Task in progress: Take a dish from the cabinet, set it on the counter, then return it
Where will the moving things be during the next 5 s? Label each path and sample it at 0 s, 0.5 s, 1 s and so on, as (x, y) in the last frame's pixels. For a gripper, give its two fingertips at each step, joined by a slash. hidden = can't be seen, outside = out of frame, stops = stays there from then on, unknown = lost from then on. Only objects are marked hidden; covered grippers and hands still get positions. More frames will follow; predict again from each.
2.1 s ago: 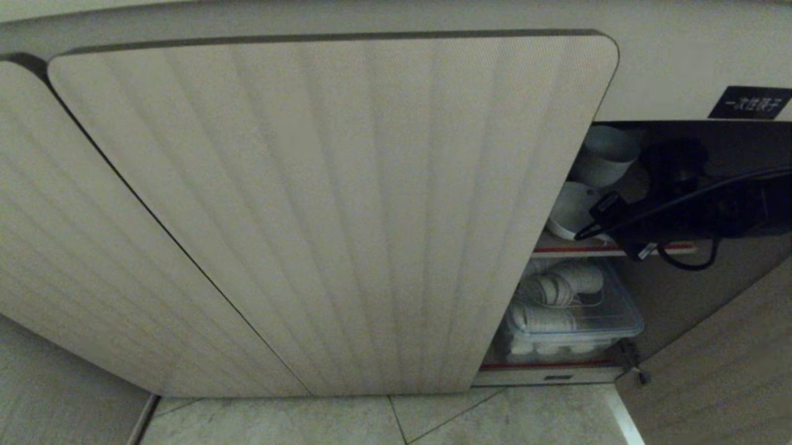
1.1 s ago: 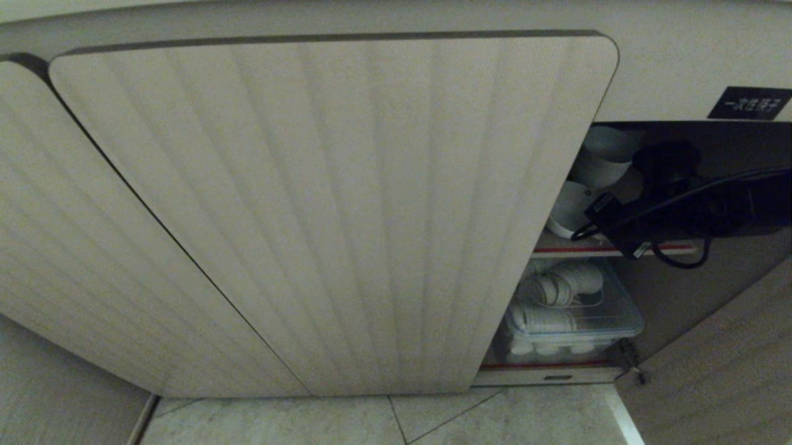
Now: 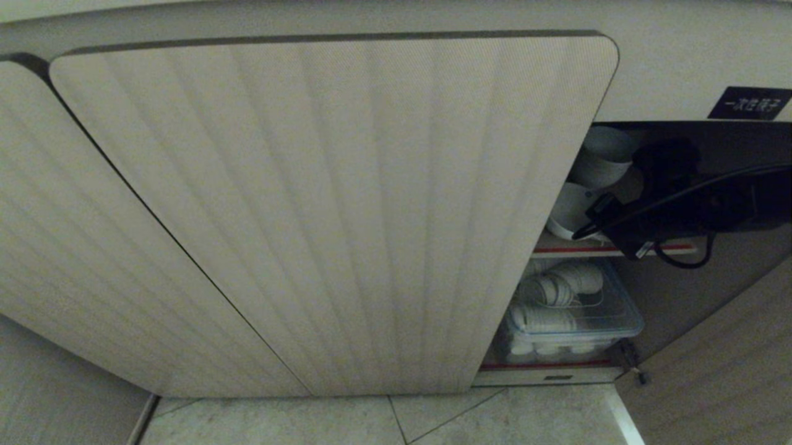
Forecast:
robot's right gripper: (585, 231)/(589, 235) (585, 228)/(589, 232) (583, 225)/(587, 229) (581, 226)/(584, 230) (580, 228)/(584, 232) (580, 230)/(584, 234) (579, 230)/(583, 234) (577, 227)/(581, 231) (577, 228)/(581, 231) (574, 228)/(584, 236) (566, 219)/(592, 241)

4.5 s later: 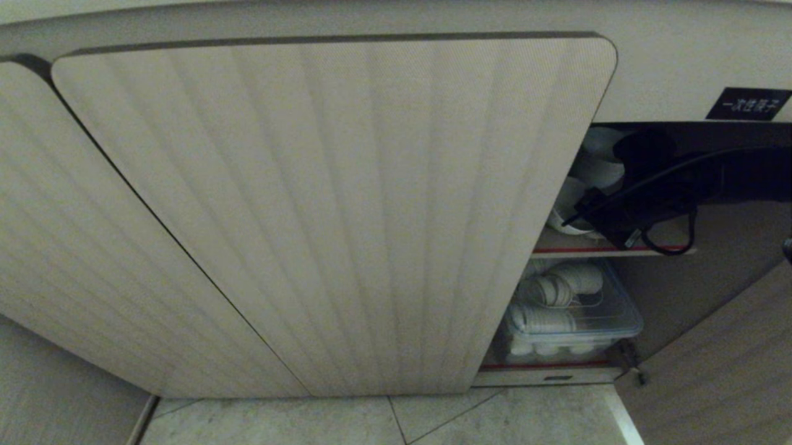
robot's right gripper: (574, 228)/(585, 237) (566, 218)/(592, 241) (566, 212)/(598, 240) (564, 206)/(601, 232) (565, 197)/(607, 219) (567, 178)/(611, 196) (573, 189)/(620, 205) (586, 192)/(637, 208) (593, 196)/(645, 212) (605, 196)/(639, 205) (623, 203)/(625, 203)

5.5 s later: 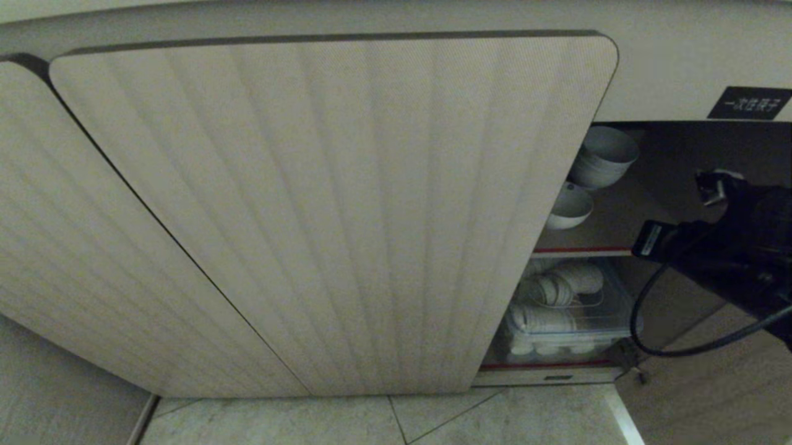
robot's right gripper: (636, 227)/(638, 227) (661, 269)/(663, 269) (686, 308)/(689, 308) (744, 370)/(746, 369) outside outside outside outside stops

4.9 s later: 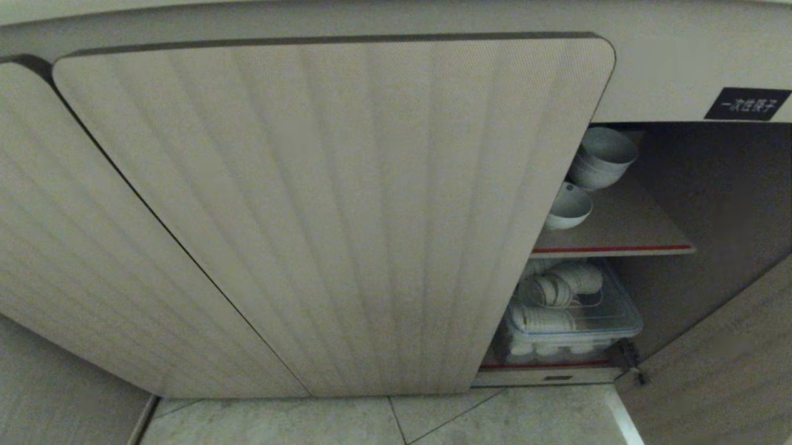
white bowl: (564, 205) (564, 204) (553, 189) (536, 163) (523, 141) (519, 136) (519, 136) (519, 136) (516, 137) (480, 137) (447, 136)
ribbed beige cabinet door: (733, 377) (732, 376) (725, 356) (716, 312) (711, 270) (708, 257) (708, 257) (708, 257) (707, 254) (689, 227) (673, 212)

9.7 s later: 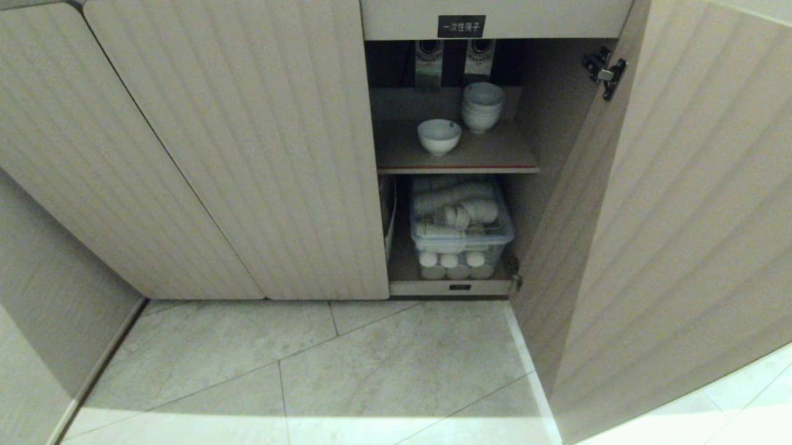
robot's right gripper: outside outside outside outside outside outside outside (777, 322)/(780, 321) (766, 332)/(769, 331) (754, 324)/(757, 323) (723, 299)/(726, 298)

